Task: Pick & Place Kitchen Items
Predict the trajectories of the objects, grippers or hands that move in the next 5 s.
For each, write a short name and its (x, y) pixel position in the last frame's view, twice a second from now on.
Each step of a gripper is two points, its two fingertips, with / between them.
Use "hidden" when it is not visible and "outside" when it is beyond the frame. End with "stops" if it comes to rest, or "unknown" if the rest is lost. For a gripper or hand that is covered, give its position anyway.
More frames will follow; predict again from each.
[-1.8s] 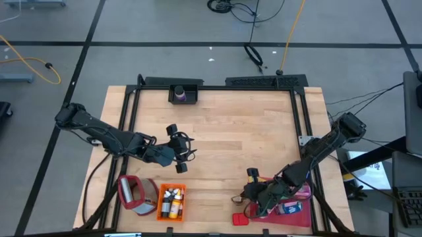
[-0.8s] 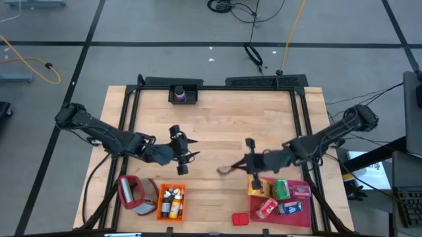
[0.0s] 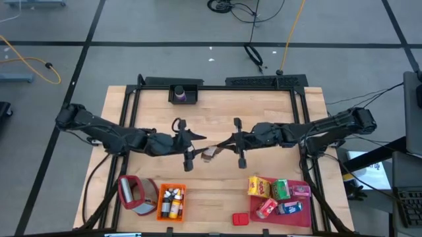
brown sauce pouch: (210, 153) (210, 149) (210, 142) (206, 125) (197, 96) (193, 86) (192, 80) (190, 79) (190, 85) stops
robot's left gripper: (207, 138)/(209, 148) (213, 139)/(214, 143) (213, 138)/(213, 138) (208, 127)/(208, 127) (195, 96)/(195, 96) (187, 80)/(187, 80) (189, 75)/(189, 75) (191, 75)/(191, 75) (190, 75)/(191, 75) (188, 75)/(194, 77) (187, 76)/(194, 78)
robot's right gripper: (218, 145)/(218, 145) (217, 144)/(217, 144) (217, 142)/(217, 142) (219, 143)/(219, 134) (221, 152)/(220, 142) (221, 155)/(221, 146) stops

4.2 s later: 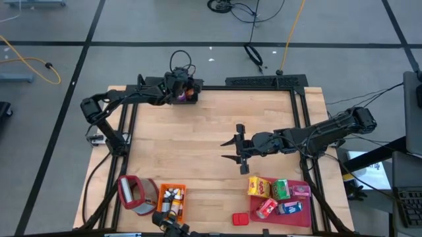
robot's left gripper: (189, 75)/(192, 76) (188, 75)/(194, 78) (187, 76)/(194, 78) (187, 76)/(194, 78) (187, 77)/(194, 79) (187, 79)/(194, 82) stops
robot's right gripper: (221, 155)/(221, 146) (221, 155)/(221, 146) (224, 166)/(222, 157) (240, 210)/(235, 201) (244, 225)/(239, 216) (241, 230)/(237, 221) (243, 229)/(240, 219) (247, 224)/(245, 217) (249, 226)/(245, 215) (246, 226)/(243, 213) (243, 229)/(240, 216)

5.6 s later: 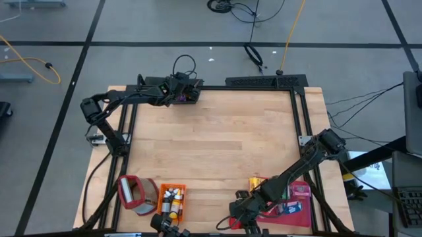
spice jar with red lid: (237, 223) (237, 220) (238, 222) (239, 223) (239, 224) (238, 224) (236, 223) (232, 219) (223, 184) (219, 174) (218, 172)
robot's right gripper: (242, 224)/(239, 215) (241, 226)/(238, 214) (242, 229)/(238, 217) (241, 229)/(237, 217) (242, 233)/(238, 221) (242, 231)/(240, 219) (238, 222)/(237, 214) (234, 213)/(234, 212) (235, 196)/(235, 195) (233, 188)/(233, 188) (226, 184)/(226, 178)

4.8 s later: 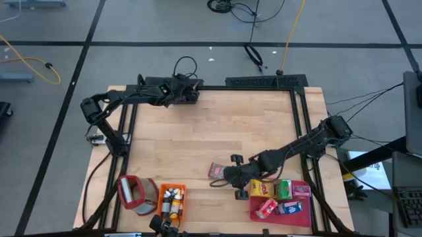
spice jar with red lid: (218, 172) (218, 172) (218, 172) (218, 172) (217, 173) (217, 171) (218, 168) (219, 165) (215, 165) (207, 169) (207, 169)
robot's right gripper: (228, 184)/(228, 182) (225, 185)/(223, 173) (222, 178)/(222, 164) (220, 179)/(220, 165) (217, 181)/(218, 168) (222, 172)/(224, 159) (228, 167)/(231, 157) (228, 161)/(228, 161) (227, 158)/(227, 158) (216, 167)/(216, 167) (214, 165)/(214, 165)

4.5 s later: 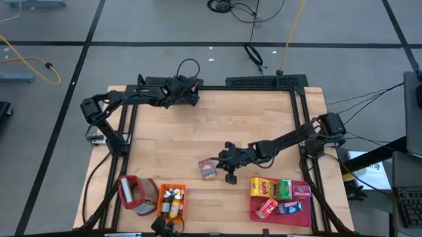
robot's left gripper: (185, 87)/(191, 91) (189, 85)/(195, 90) (194, 103)/(198, 109) (193, 134)/(196, 142) (198, 158)/(197, 167) (205, 164)/(202, 173) (205, 162)/(202, 175) (208, 160)/(200, 174) (212, 164)/(200, 173) (215, 164)/(202, 169) (216, 161)/(202, 166)
robot's right gripper: (216, 167)/(216, 167) (214, 165)/(214, 165) (212, 167)/(212, 167) (212, 167)/(212, 167) (215, 168)/(215, 168) (221, 165)/(221, 165) (223, 163)/(223, 163) (231, 157)/(231, 157) (242, 148)/(242, 148) (247, 147)/(247, 147) (247, 147)/(247, 147)

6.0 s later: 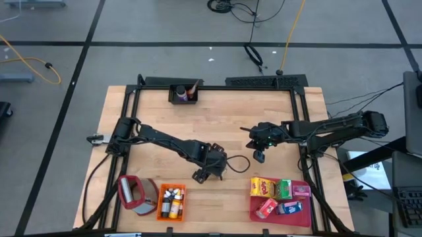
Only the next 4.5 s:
robot's left gripper: (218, 160)/(209, 173) (216, 159)/(209, 172) (213, 159)/(209, 170) (199, 138)/(198, 150) (185, 115)/(190, 127) (165, 96)/(172, 107) (158, 85)/(166, 94) (159, 83)/(166, 91) (166, 85)/(171, 95) (168, 87)/(173, 98)
robot's right gripper: (246, 147)/(246, 147) (246, 147)/(246, 147) (246, 147)/(246, 147) (245, 147)/(245, 147) (241, 142)/(241, 142) (244, 136)/(244, 136) (251, 138)/(251, 138) stops

